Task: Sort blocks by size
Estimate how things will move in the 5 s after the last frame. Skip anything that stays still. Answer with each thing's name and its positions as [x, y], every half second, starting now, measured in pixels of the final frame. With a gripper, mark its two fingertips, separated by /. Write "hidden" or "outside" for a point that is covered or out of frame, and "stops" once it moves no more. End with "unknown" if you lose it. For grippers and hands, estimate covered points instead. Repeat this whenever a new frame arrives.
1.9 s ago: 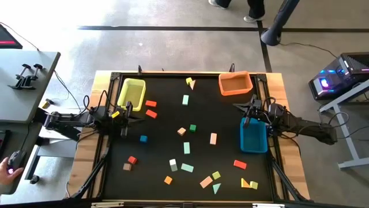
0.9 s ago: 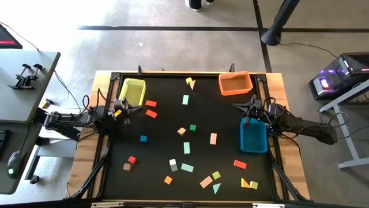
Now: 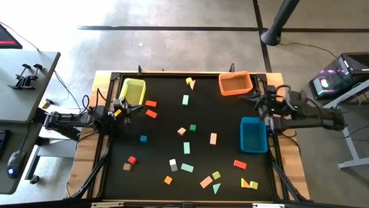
pale pink rectangular block: [213, 139] [213, 139] [213, 139] [213, 139] [213, 139] [216, 139] [240, 135] [255, 134] stops
left gripper: [143, 106]/[144, 107] [143, 110]/[143, 111] [143, 113]/[143, 115] [142, 117]/[142, 119] [142, 117]/[142, 119] [142, 117]/[142, 119] [143, 117]/[143, 119] [143, 117]/[143, 118] [143, 116]/[143, 117] [143, 114]/[143, 115] [146, 114]/[146, 115]
right gripper: [239, 98]/[239, 96] [228, 111]/[232, 110] [218, 124]/[226, 123] [208, 138]/[220, 136] [209, 138]/[219, 138] [213, 138]/[220, 137] [237, 135]/[243, 134] [251, 133]/[259, 132] [249, 130]/[259, 129] [245, 125]/[256, 123] [241, 123]/[251, 120]

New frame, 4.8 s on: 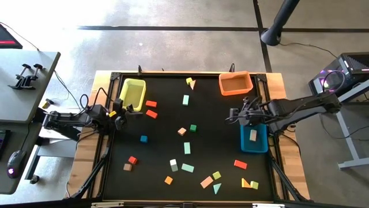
blue cube: [144, 139] [144, 139] [144, 139] [144, 139] [144, 139] hidden hidden hidden hidden hidden [131, 99]
left gripper: [143, 113]/[143, 114] [149, 115]/[149, 117] [145, 117]/[142, 127] [145, 125]/[142, 135] [146, 133]/[142, 142] [147, 126]/[144, 135] [148, 116]/[146, 123] [136, 93]/[138, 100] [131, 91]/[134, 98] [130, 90]/[135, 100] [135, 81]/[142, 93]
right gripper: [242, 123]/[252, 120] [240, 123]/[250, 120] [240, 123]/[250, 120] [240, 123]/[250, 120] [240, 123]/[250, 120] [240, 123]/[250, 120] [240, 123]/[250, 120] [240, 123]/[250, 120] [240, 123]/[250, 120] [238, 121]/[248, 118] [227, 110]/[236, 107]

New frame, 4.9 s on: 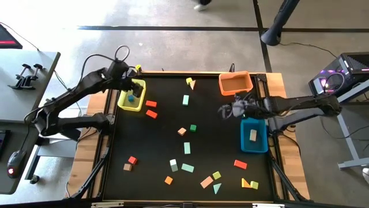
peach triangular block: [192, 84] [192, 84] [192, 84] [192, 84] hidden hidden hidden hidden [232, 87] [232, 87] hidden
left gripper: [134, 82]/[140, 94] [141, 77]/[149, 86] [143, 78]/[150, 87] [145, 78]/[151, 87] stops
right gripper: [233, 114]/[242, 110] [205, 97]/[214, 94] [195, 90]/[204, 88] [189, 86]/[197, 84] [195, 84]/[201, 83] [206, 81]/[211, 79] [225, 76]/[230, 75] [230, 84]/[236, 83] [228, 84]/[238, 82] [212, 88]/[223, 85] [191, 95]/[202, 94]

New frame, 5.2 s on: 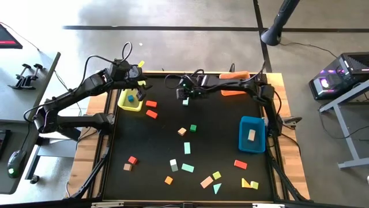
mint rectangular block: [186, 100] [186, 100] hidden hidden hidden [247, 140] [246, 143] [250, 140] [248, 138] [246, 136] [245, 136]
right gripper: [182, 98]/[193, 98] [182, 100]/[192, 100] [187, 103]/[194, 103] [204, 111]/[211, 111] [229, 123]/[236, 123] [243, 139]/[251, 139] [243, 142]/[250, 142] [244, 139]/[255, 139] [242, 136]/[253, 136] [240, 133]/[251, 132] [237, 130]/[248, 128]

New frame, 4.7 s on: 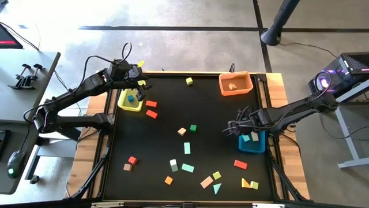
red rectangular block: [240, 165] [240, 165] [240, 165] [240, 165] [240, 165] [240, 165] [240, 165] hidden hidden [240, 162] [239, 156]
yellow-orange triangular block: [245, 184] [245, 184] [245, 184] [245, 184] [245, 184] [245, 184] [245, 184] [245, 184] hidden hidden [247, 161]
right gripper: [239, 132]/[250, 131] [236, 129]/[246, 126] [229, 121]/[237, 116] [223, 117]/[229, 110] [219, 126]/[224, 117] [213, 141]/[217, 132] [216, 158]/[219, 149] [229, 171]/[234, 163] [238, 177]/[246, 172] [246, 180]/[256, 178] [247, 173]/[258, 177]

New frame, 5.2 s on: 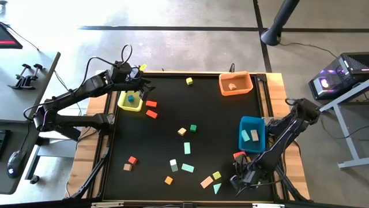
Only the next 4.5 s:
yellow-green cube: hidden [266, 183] [267, 182] [268, 183] [268, 186] [246, 172] [212, 138] [201, 118] [189, 99] [183, 93]
left gripper: [151, 81]/[156, 88] [151, 81]/[156, 88] [151, 81]/[156, 88] [151, 81]/[156, 88] [151, 81]/[156, 88] [157, 85]/[159, 93] [167, 90]/[167, 100] [174, 88]/[176, 99] [180, 87]/[185, 98] [180, 89]/[183, 97]
right gripper: [247, 172]/[259, 176] [258, 178]/[269, 179] [260, 182]/[271, 180] [263, 184]/[272, 181] [264, 188]/[271, 184] [243, 174]/[249, 169] [211, 142]/[214, 134] [201, 122]/[202, 115] [190, 102]/[190, 95] [186, 93]/[185, 88]

